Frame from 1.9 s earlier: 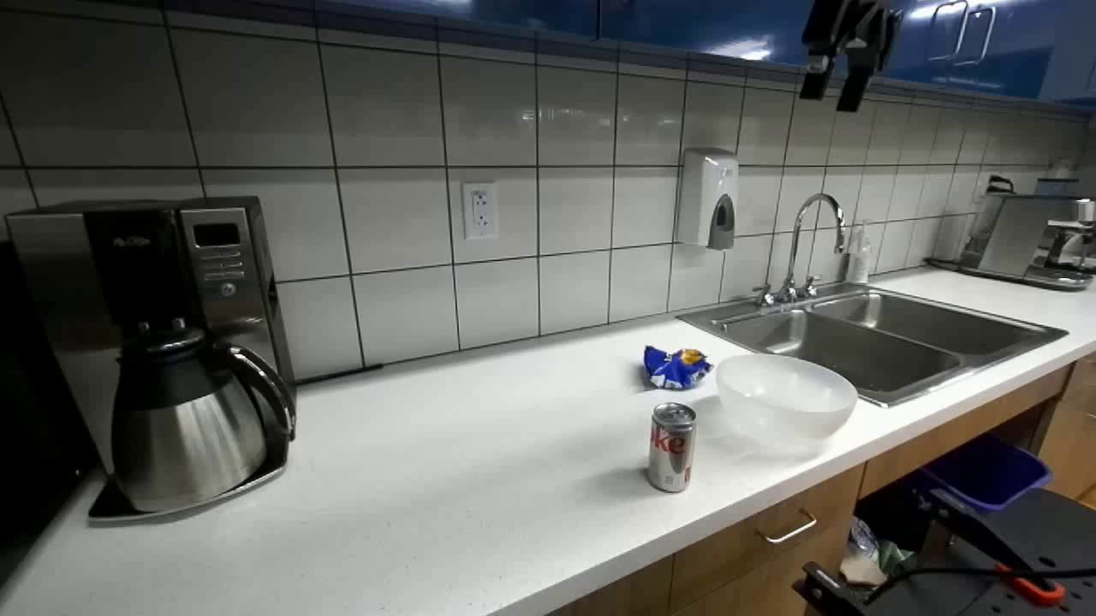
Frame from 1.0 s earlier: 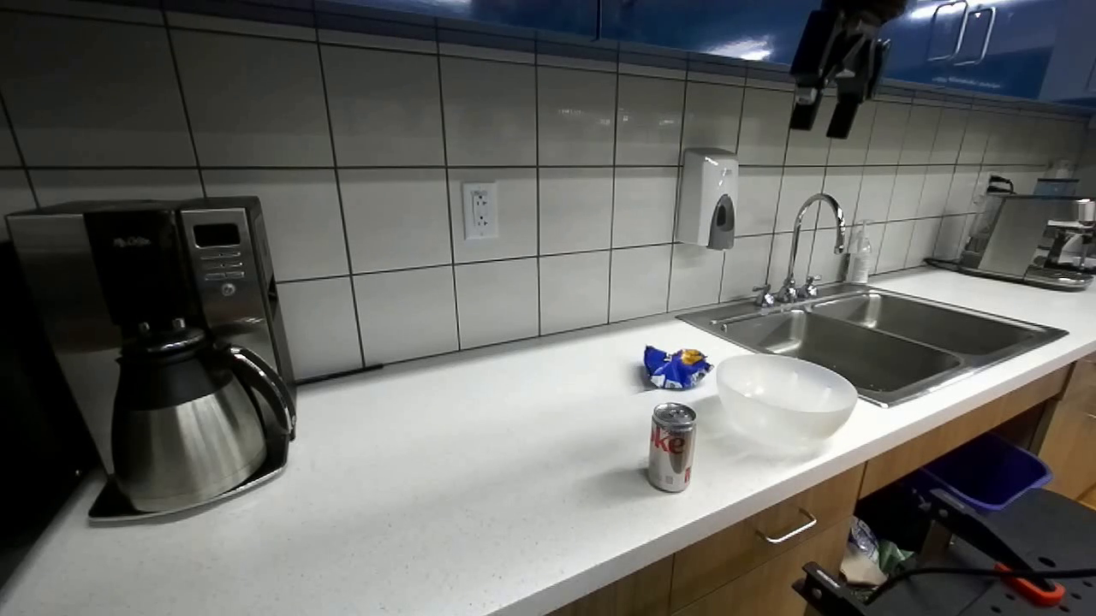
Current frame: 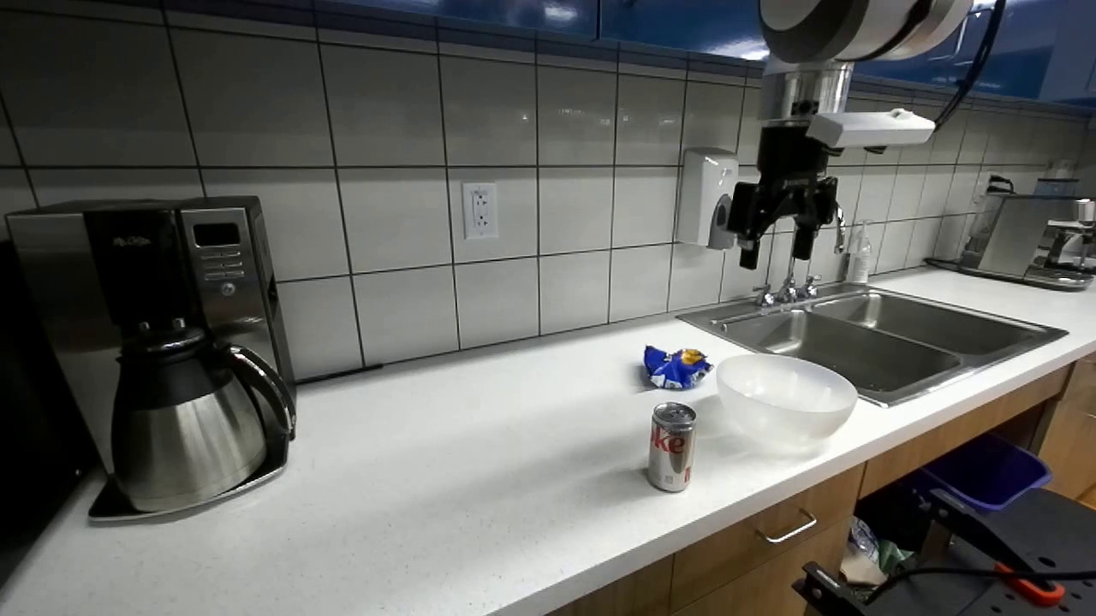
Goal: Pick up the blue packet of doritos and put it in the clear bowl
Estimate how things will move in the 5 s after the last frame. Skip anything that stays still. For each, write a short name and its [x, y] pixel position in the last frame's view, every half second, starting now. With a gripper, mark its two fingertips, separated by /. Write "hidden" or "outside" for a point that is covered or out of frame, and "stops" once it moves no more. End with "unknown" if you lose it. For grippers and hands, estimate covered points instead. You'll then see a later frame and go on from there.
gripper: [798, 257]/[752, 268] [775, 286]/[725, 297] [755, 302]/[704, 312] [746, 314]/[695, 322] [741, 320]/[690, 324] [726, 332]/[677, 334] [714, 347]/[668, 348] [705, 359]/[660, 360] stops

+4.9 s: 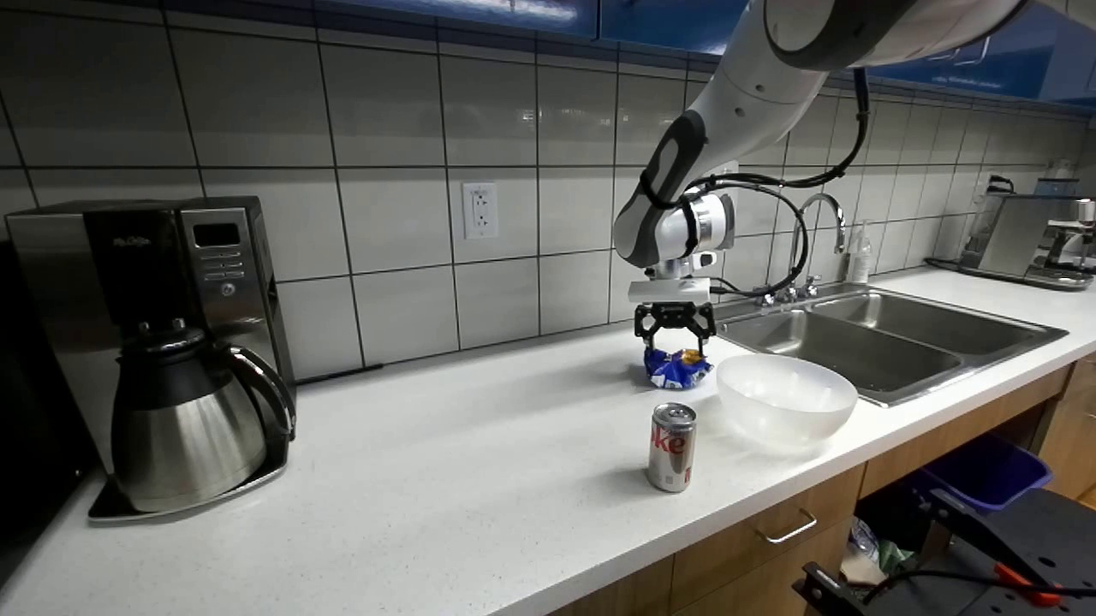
blue Doritos packet: [676, 368] [676, 368] [676, 368] [677, 368] [680, 367] [680, 357] [678, 327] [687, 303] [707, 305] [738, 320] [757, 340]
gripper: [700, 355]/[655, 356] [700, 356]/[656, 357] [699, 357]/[658, 358] [687, 362]/[671, 363] [680, 364]/[680, 364] [677, 355]/[676, 355] [677, 322]/[676, 322] [685, 295]/[684, 295] [705, 299]/[705, 299] [736, 310]/[735, 310] [760, 333]/[760, 334]

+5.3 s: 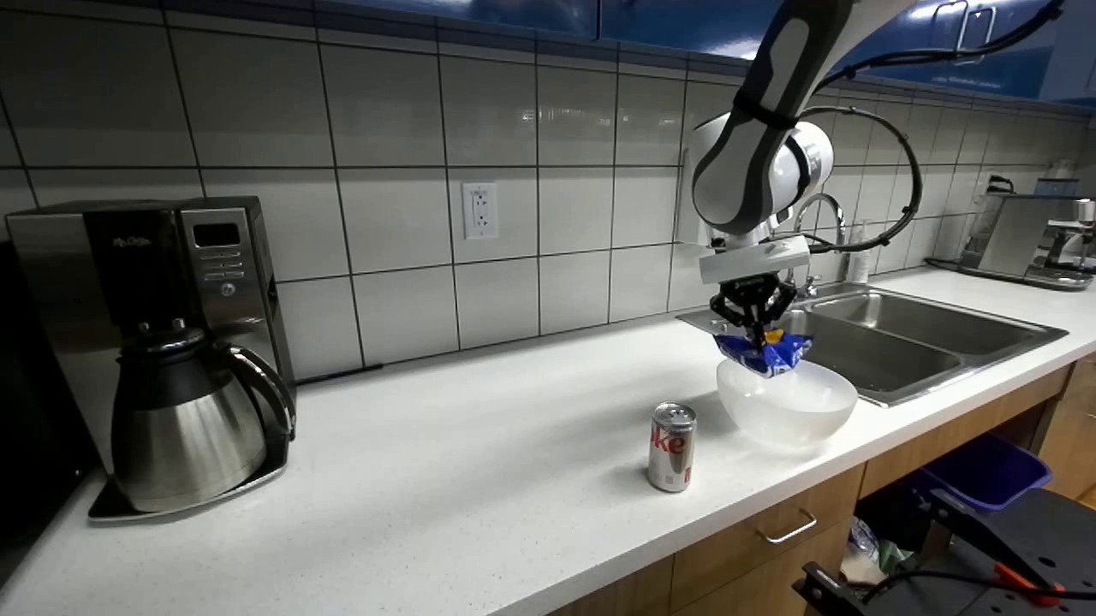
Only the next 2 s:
blue Doritos packet: [764, 352] [771, 370] [779, 388] stops
gripper: [762, 344]/[761, 344] [765, 358]/[765, 358] [775, 370]/[766, 372] [784, 359]/[741, 367] [761, 335]/[705, 342]

